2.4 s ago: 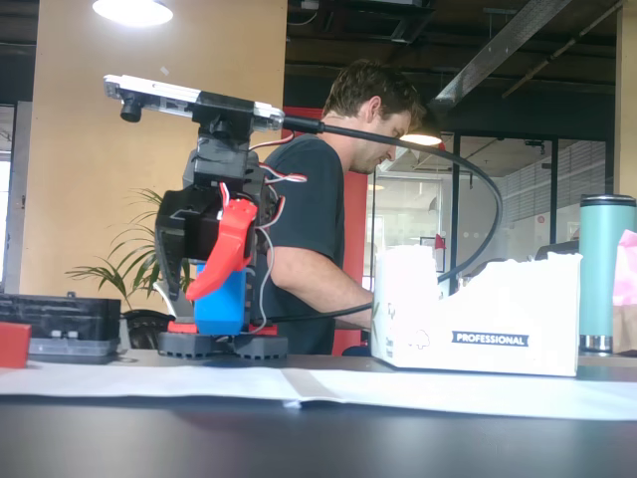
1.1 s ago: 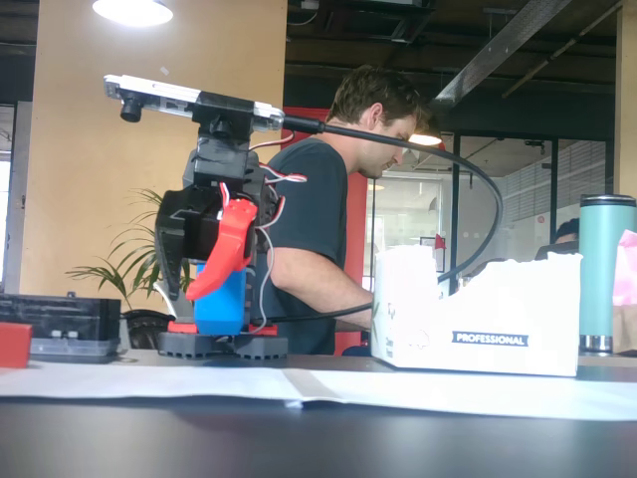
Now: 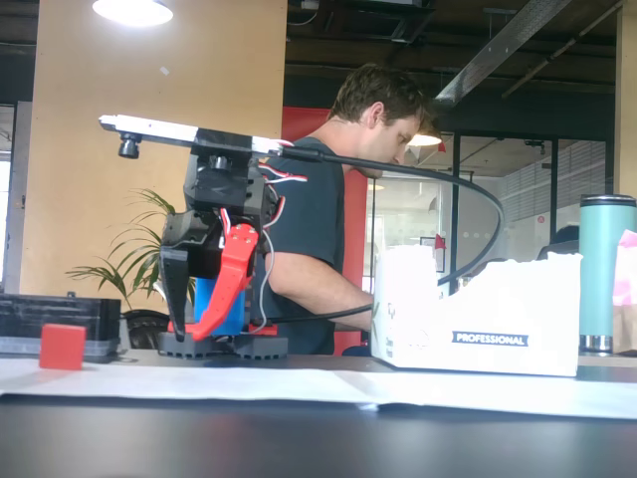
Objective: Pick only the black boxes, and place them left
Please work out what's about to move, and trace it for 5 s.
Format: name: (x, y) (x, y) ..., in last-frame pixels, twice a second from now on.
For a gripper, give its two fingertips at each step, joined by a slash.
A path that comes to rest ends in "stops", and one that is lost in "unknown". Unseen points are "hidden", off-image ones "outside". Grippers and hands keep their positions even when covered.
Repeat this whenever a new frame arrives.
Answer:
black and white box: hidden hidden hidden hidden hidden hidden (9, 329) (48, 331) (101, 334) (126, 335) (274, 191)
red cube: (63, 347) (93, 348) (122, 349) (154, 350) (186, 351) (219, 353) (258, 354) (305, 356) (345, 356) (385, 358) (434, 361)
yellow cube: hidden hidden hidden hidden hidden hidden hidden hidden (16, 349) (57, 350) (110, 352)
gripper: (189, 352)/(189, 352) (188, 348)/(213, 350) (190, 263)/(301, 275) (194, 153)/(327, 168) (153, 95)/(300, 111) (59, 75)/(220, 98) outside/(158, 146) outside/(128, 266) outside/(194, 384) (85, 406)/(156, 411) (237, 247)/(293, 241)

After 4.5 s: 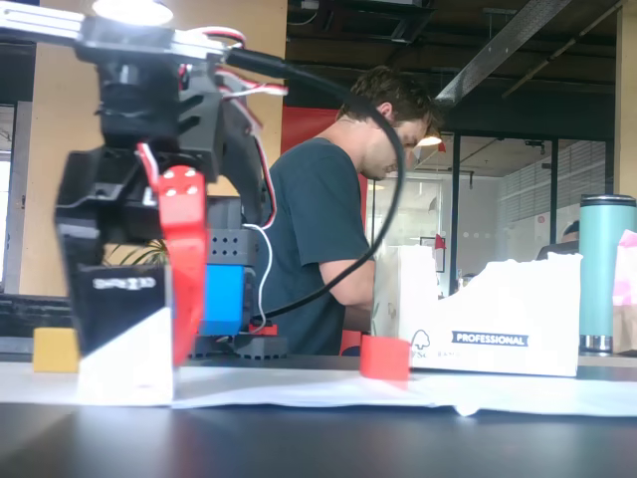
black and white box: (126, 335) (274, 191) (431, 95) (470, 130) (475, 242) (477, 309) (477, 321) stops
black and white box: hidden hidden hidden hidden (2, 322) (23, 322) (61, 324) (120, 327) (170, 329) (213, 330) (260, 332)
red cube: (385, 358) (434, 361) (468, 361) (508, 363) (546, 365) (580, 366) (612, 367) hidden hidden hidden hidden
yellow cube: (57, 350) (110, 352) (149, 353) (192, 355) (233, 356) (270, 356) (305, 357) (351, 359) (389, 360) (423, 363) (462, 364)
green cube: hidden hidden hidden hidden hidden hidden hidden (0, 352) (12, 353) (41, 354) (84, 355)
gripper: (85, 406)/(156, 411) (237, 247)/(293, 241) (426, 139)/(475, 114) (470, 169)/(506, 154) (466, 248)/(506, 243) (465, 255)/(538, 252) (433, 182)/(527, 177) (348, 132)/(477, 133) (215, 116)/(363, 129) (181, 164)/(347, 177) (199, 290)/(376, 302)

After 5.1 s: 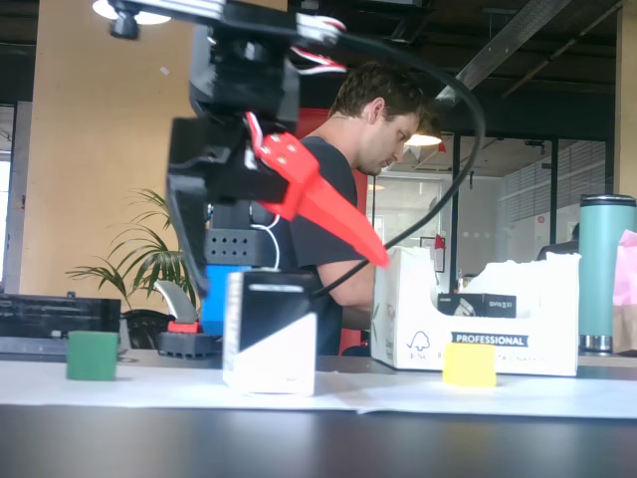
black and white box: (270, 333) (293, 334) (418, 302) (512, 228) (541, 184) (464, 215) (436, 294) (436, 320) stops
black and white box: hidden hidden hidden (3, 326) (16, 327) (46, 328) (102, 330) (139, 332) (196, 335) (259, 336) (310, 338)
yellow cube: (470, 364) (488, 365) (521, 367) (555, 369) (577, 370) (608, 370) (635, 373) hidden hidden hidden hidden
green cube: (93, 356) (113, 356) (151, 358) (190, 359) (216, 360) (251, 361) (296, 363) (325, 363) (368, 366) (418, 368) (460, 370)
gripper: (215, 303)/(394, 315) (247, 365)/(421, 372) (374, 393)/(426, 389) (501, 287)/(549, 280) (527, 222)/(561, 212) (449, 249)/(476, 243) (399, 278)/(461, 268) (395, 225)/(464, 212) (315, 134)/(425, 139) (250, 65)/(385, 72) (257, 41)/(407, 49)

